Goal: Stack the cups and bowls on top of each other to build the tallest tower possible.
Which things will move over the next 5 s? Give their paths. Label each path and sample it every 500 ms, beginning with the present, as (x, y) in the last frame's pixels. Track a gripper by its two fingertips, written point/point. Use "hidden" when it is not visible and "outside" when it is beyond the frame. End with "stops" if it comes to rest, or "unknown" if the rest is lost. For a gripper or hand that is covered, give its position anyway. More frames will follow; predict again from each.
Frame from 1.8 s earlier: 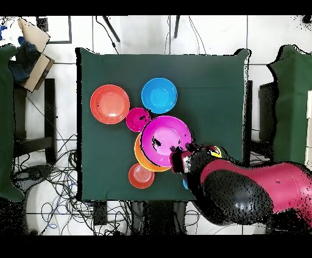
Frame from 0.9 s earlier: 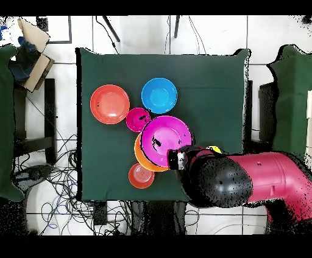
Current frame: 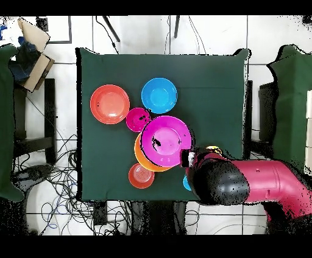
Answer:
gripper: (197, 148)/(197, 148) (195, 148)/(195, 148) (192, 149)/(192, 149) (198, 153)/(198, 153) (200, 157)/(200, 157) (200, 159)/(200, 159) (215, 158)/(215, 158) (216, 158)/(216, 158) (207, 157)/(207, 157) (204, 156)/(204, 156) (202, 154)/(202, 154)

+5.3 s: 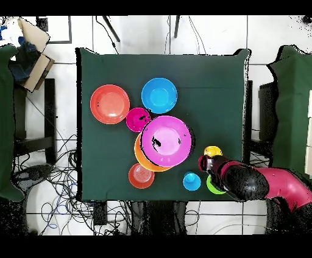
gripper: (204, 154)/(204, 154) (219, 160)/(219, 160) (229, 158)/(229, 158) (224, 155)/(224, 155) (218, 154)/(219, 154) (214, 155)/(223, 154) (208, 152)/(217, 151) (202, 148)/(211, 147) (200, 146)/(208, 144) (198, 144)/(206, 143) (197, 144)/(205, 143)

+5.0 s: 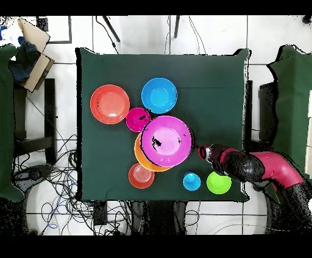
gripper: (197, 144)/(205, 143) (212, 146)/(220, 146) (211, 148)/(219, 148) (212, 144)/(220, 144) (211, 143)/(219, 143) (211, 146)/(219, 146) (213, 157)/(222, 156) (213, 157)/(222, 156) (213, 157)/(222, 156) (211, 152)/(219, 152) (209, 150)/(217, 149)

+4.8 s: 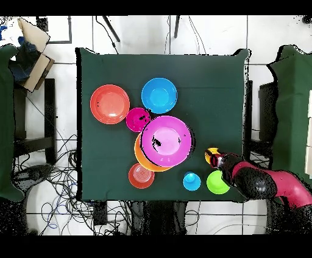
gripper: (208, 149)/(217, 149) (211, 152)/(219, 151) (211, 151)/(219, 150) (212, 147)/(220, 146) (213, 146)/(221, 146) (214, 153)/(223, 153) (215, 160)/(224, 159) (212, 157)/(221, 156) (209, 154)/(218, 153) (210, 153)/(218, 152) (214, 154)/(223, 153)

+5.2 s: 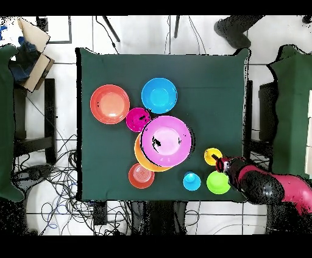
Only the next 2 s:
gripper: (215, 154)/(223, 153) (213, 152)/(221, 152) (212, 145)/(220, 145) stops

